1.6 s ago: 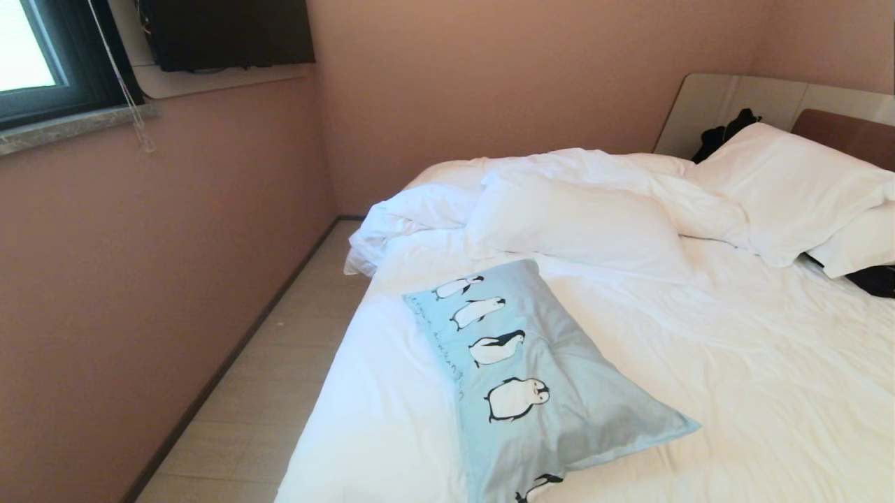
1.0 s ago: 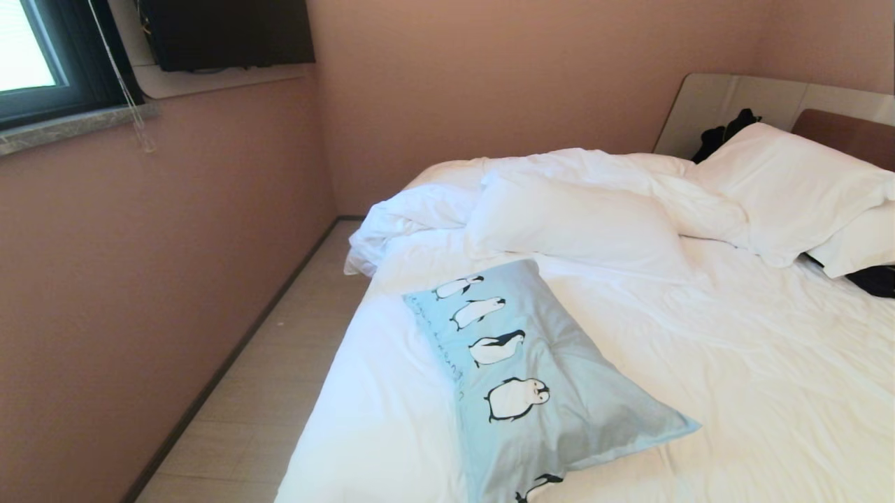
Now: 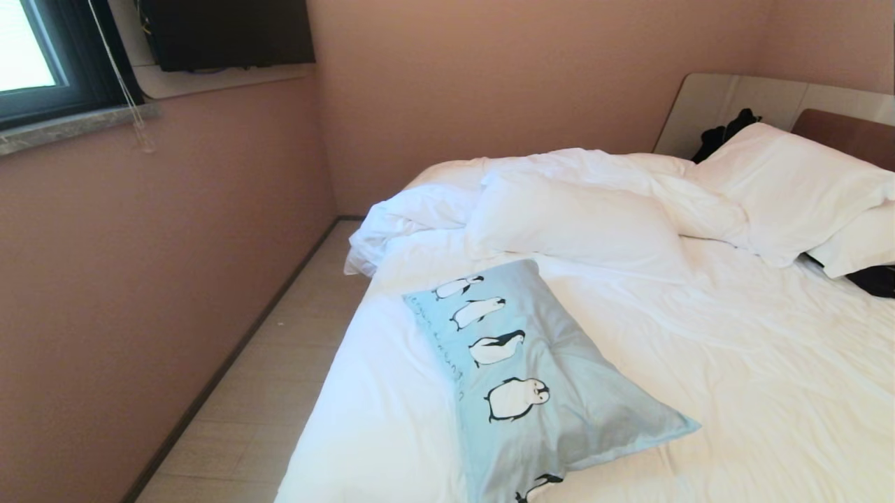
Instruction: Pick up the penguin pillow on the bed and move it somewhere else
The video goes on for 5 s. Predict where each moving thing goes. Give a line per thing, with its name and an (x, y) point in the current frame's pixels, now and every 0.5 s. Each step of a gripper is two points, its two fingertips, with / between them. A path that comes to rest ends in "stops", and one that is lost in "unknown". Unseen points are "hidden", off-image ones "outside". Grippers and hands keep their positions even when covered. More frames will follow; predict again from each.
robot's right gripper: outside outside (799, 411)/(799, 411) (697, 326)/(697, 326) (631, 304)/(631, 304) (585, 313)/(585, 313) (564, 323)/(580, 321) (553, 335)/(588, 329) (540, 345)/(582, 337) (535, 368)/(577, 359) (535, 381)/(576, 371)

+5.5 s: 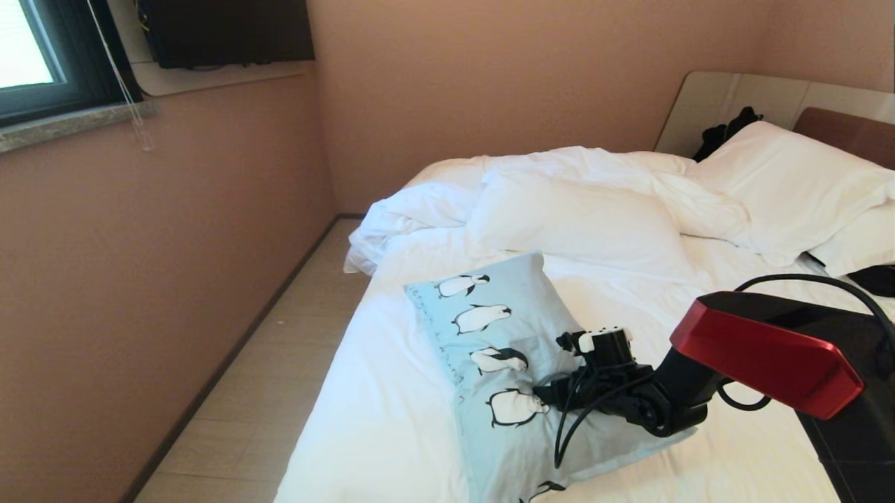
light blue penguin pillow: (534, 383) (535, 380) (537, 376) (557, 364) (603, 337) (658, 294) (714, 265) (739, 253) (749, 251) (775, 249) (807, 247)
robot's right gripper: (535, 389)/(577, 378) (542, 384)/(568, 376) (561, 350)/(561, 350) (572, 324)/(572, 324) (615, 272)/(615, 272) (678, 220)/(678, 220) (742, 185)/(743, 185) (775, 163)/(776, 163) (783, 158)/(783, 158) (809, 154)/(809, 154) (870, 149)/(870, 149)

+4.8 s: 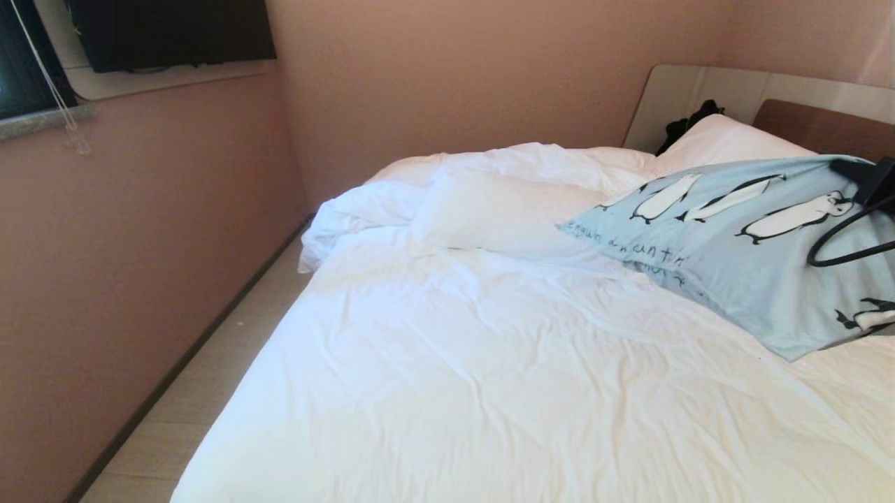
light blue penguin pillow: (799, 246) (820, 248) (842, 251) (862, 253) (856, 259) (850, 265) (845, 270) (841, 275) (838, 279) (829, 285) (817, 292)
robot's right gripper: (841, 150)/(841, 150) outside outside outside outside outside outside outside outside outside (892, 203)/(892, 203)

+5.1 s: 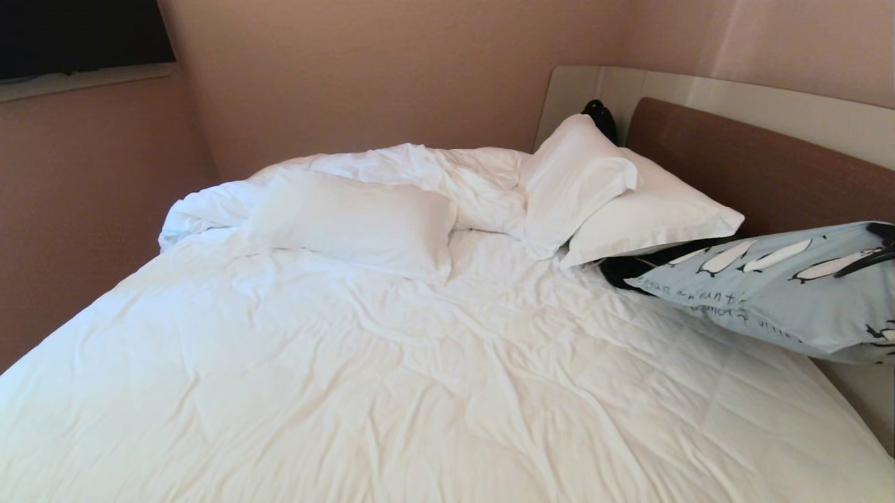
light blue penguin pillow: (814, 293) (807, 299) (801, 306) (796, 323) (791, 340) (789, 353) (787, 363) (785, 371) (780, 382) (772, 395) (772, 395)
robot's right gripper: (880, 211)/(880, 211) (866, 227)/(866, 227) (840, 230)/(840, 230) (837, 245)/(837, 245) (832, 285)/(832, 285) (833, 307)/(833, 307) (842, 327)/(843, 327) (844, 336)/(844, 336) (827, 341)/(855, 340) (838, 294)/(894, 292) (843, 228)/(853, 229)

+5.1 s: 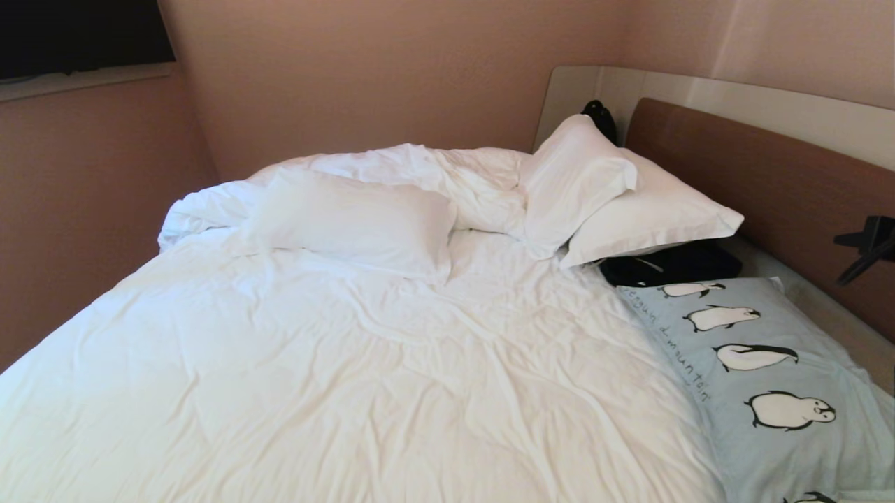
robot's right gripper: (841, 226)/(842, 226) (820, 214)/(820, 214) (804, 208)/(804, 208) (812, 200)/(812, 200) (852, 206)/(852, 206) (888, 272)/(888, 272) outside outside outside outside outside

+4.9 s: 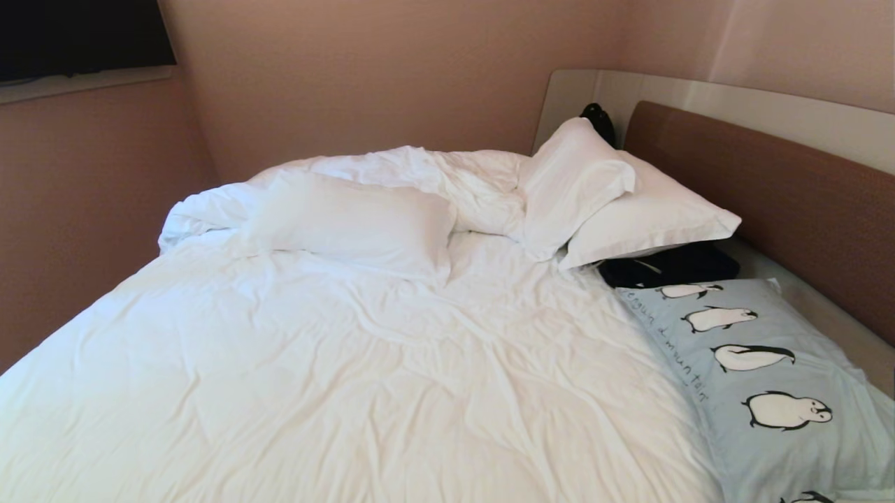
robot's right gripper: outside outside outside outside outside outside outside outside outside (877, 383)/(877, 383) (823, 325)/(823, 325)

